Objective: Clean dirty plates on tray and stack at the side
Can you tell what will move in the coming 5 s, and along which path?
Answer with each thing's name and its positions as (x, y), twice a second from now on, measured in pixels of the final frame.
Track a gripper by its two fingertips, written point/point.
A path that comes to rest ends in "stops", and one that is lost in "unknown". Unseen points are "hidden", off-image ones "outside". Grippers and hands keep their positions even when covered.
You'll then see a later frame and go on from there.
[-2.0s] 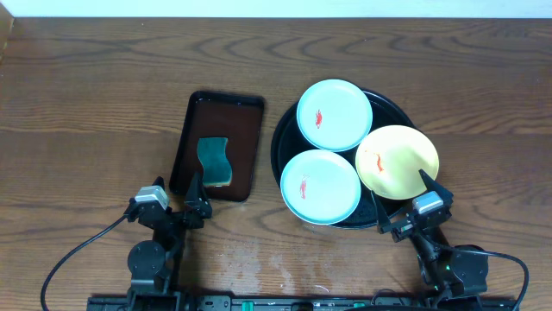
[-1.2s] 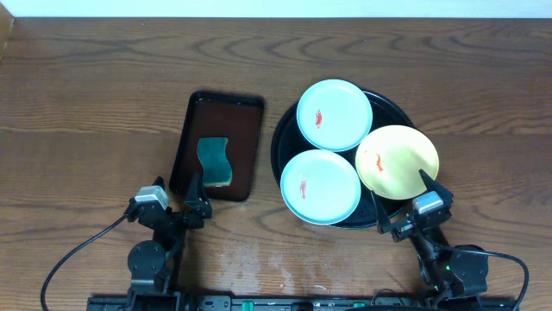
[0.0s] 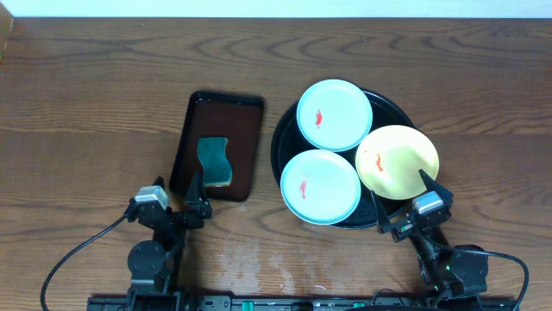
green and yellow sponge: (215, 162) (215, 162) (215, 162) (215, 162) (215, 162) (215, 162) (215, 162) (216, 163) (214, 160) (221, 158) (236, 155)
robot's left gripper: (161, 179)/(196, 175) (164, 179)/(199, 175) (159, 167)/(197, 166) (163, 151)/(202, 141) (199, 162)/(225, 157) (214, 160)/(216, 159) (200, 154)/(223, 149) (214, 164)/(216, 163) (209, 155)/(211, 155) (220, 155)/(222, 155) (238, 150)/(240, 150)
robot's right gripper: (374, 191)/(419, 172) (374, 190)/(418, 173) (384, 186)/(430, 166) (380, 149)/(425, 139) (371, 150)/(413, 142) (372, 153)/(411, 146) (372, 155)/(411, 148) (374, 157)/(408, 152) (371, 186)/(390, 187) (350, 192)/(359, 193) (356, 179)/(356, 179)

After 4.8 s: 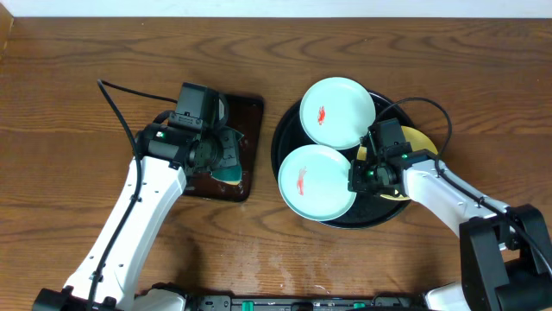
green and yellow sponge: (226, 156) (250, 153) (290, 159) (295, 163) (301, 168) (320, 173) (329, 181) (302, 172) (319, 171) (334, 182) (296, 169)
light blue plate: (317, 182) (325, 175) (326, 171) (324, 171) (322, 172) (323, 175) (323, 177) (318, 175) stops
light blue plate: (337, 113) (339, 103) (343, 99) (345, 100) (348, 100) (342, 100) (339, 100) (344, 100) (344, 100) (338, 101) (345, 101)
yellow plate: (398, 163) (401, 148) (404, 148) (404, 150) (404, 153) (403, 148) (402, 145) (403, 151) (403, 150) (402, 145) (404, 151)
robot's left gripper: (224, 154)/(227, 153) (255, 150)/(258, 150) (292, 157)/(294, 157) (317, 171)/(319, 171) (289, 164)/(291, 164) (330, 162)/(332, 162) (331, 184)/(333, 184) (284, 167)/(286, 167) (319, 166)/(321, 166) (332, 181)/(334, 181) (282, 165)/(285, 165)
robot's right gripper: (354, 181)/(354, 181) (365, 173)/(365, 173) (362, 175)/(362, 175) (361, 176)/(361, 176) (359, 178)/(359, 178) (361, 177)/(361, 177) (362, 177)/(362, 177) (356, 179)/(356, 179) stops

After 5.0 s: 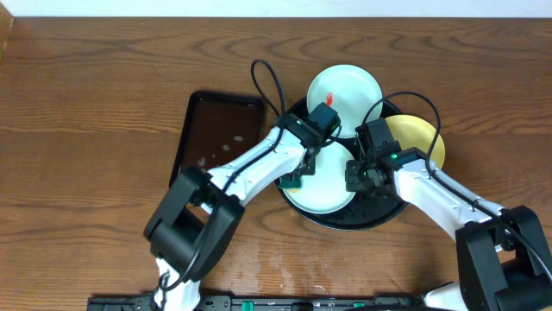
green and yellow sponge: (296, 169) (257, 145) (225, 162) (221, 161) stops
light blue plate: (318, 176) (319, 176) (319, 177) (328, 175) (341, 146) (330, 136) (324, 132) (325, 131) (326, 131) (326, 131) (332, 126)
robot's left gripper: (282, 165)/(285, 165) (243, 135)/(245, 135) (213, 151)/(227, 149) (193, 148)/(225, 143) (184, 149)/(222, 142) stops
robot's right gripper: (357, 179)/(357, 179) (358, 179)/(358, 179) (357, 181)/(360, 181) (368, 166)/(368, 166) (385, 135)/(385, 135) (361, 134)/(361, 134) (353, 135)/(353, 135) (354, 134)/(354, 134) (355, 134)/(355, 134) (355, 134)/(355, 134) (359, 130)/(359, 130)

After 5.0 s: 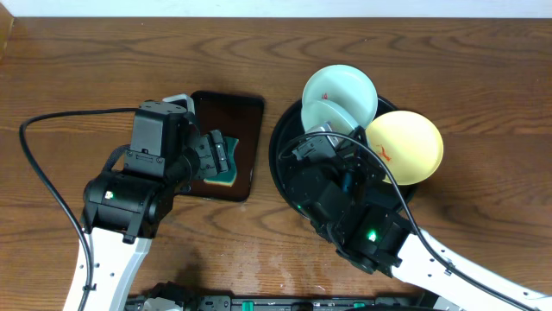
light blue plate: (332, 126) (336, 137) (381, 128) (475, 140) (512, 157) (504, 162) stops
yellow plate: (402, 148) (402, 148) (402, 148) (402, 148) (402, 148) (402, 148) (402, 148) (401, 148) (386, 152) (359, 163) (348, 174)
robot's right gripper: (359, 130)/(359, 130) (359, 131)/(359, 131) (402, 132)/(402, 132) (543, 172)/(543, 172) (536, 191)/(537, 192) (486, 117)/(506, 133) (424, 133)/(458, 141) (439, 140)/(449, 142) (441, 155)/(441, 155) (398, 162)/(398, 162) (371, 164)/(390, 164)

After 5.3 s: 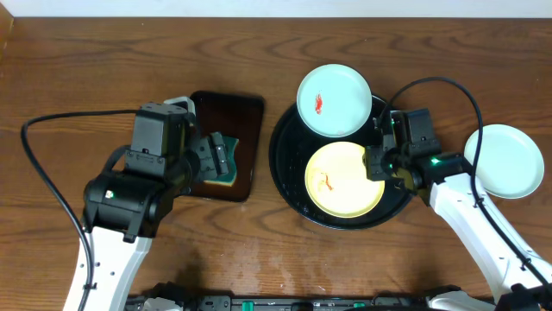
green and yellow sponge: (221, 161) (221, 161) (221, 161) (217, 161) (217, 161) (216, 164) (217, 164) (244, 161) (271, 157) (300, 161) (331, 176)
robot's left gripper: (184, 152)/(223, 145) (204, 163)/(228, 159) (221, 174)/(226, 173) (201, 157)/(223, 152) (211, 151)/(216, 150) (195, 162)/(222, 157) (207, 169)/(224, 165) (214, 167)/(216, 167) (259, 153)/(261, 153) (309, 154)/(312, 154) (336, 183)/(338, 183)
robot's right gripper: (364, 159)/(384, 157) (362, 167)/(381, 165) (363, 169)/(381, 167) (363, 169)/(380, 167) (363, 169)/(381, 167) (363, 170)/(381, 168) (363, 171)/(381, 169) (375, 168)/(390, 168) (376, 169)/(384, 169) (378, 175)/(378, 175) (378, 176)/(378, 176)

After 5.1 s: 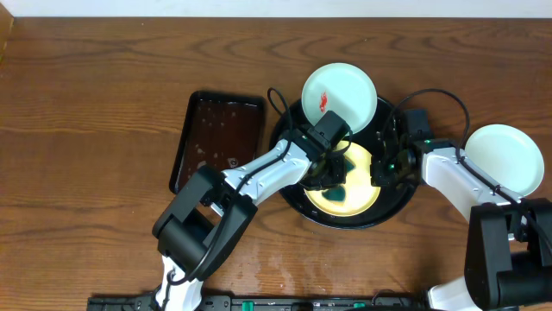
green and yellow sponge: (337, 179) (317, 170) (307, 169) (278, 158) (228, 151) (219, 156) (222, 163) stops
light blue plate: (339, 99) (349, 99) (350, 98) (344, 99) (340, 100) stops
yellow plate: (342, 179) (336, 176) (328, 176) (332, 176) (345, 178) (350, 163) (353, 143) (357, 132) (360, 130) (365, 128) (369, 126)
robot's left gripper: (333, 183)/(335, 183) (303, 172)/(305, 172) (287, 168)/(290, 168) (261, 155)/(263, 155) (211, 141)/(214, 141) (202, 151)/(231, 144) (193, 140)/(228, 131) stops
robot's right gripper: (377, 176)/(377, 176) (373, 179)/(373, 179) (366, 178)/(366, 178) (372, 178)/(372, 178) (381, 181)/(381, 181) (395, 149)/(395, 149) (390, 145)/(390, 145) (392, 142)/(392, 142) (392, 141)/(392, 141) (392, 139)/(392, 139) (406, 134)/(406, 134)

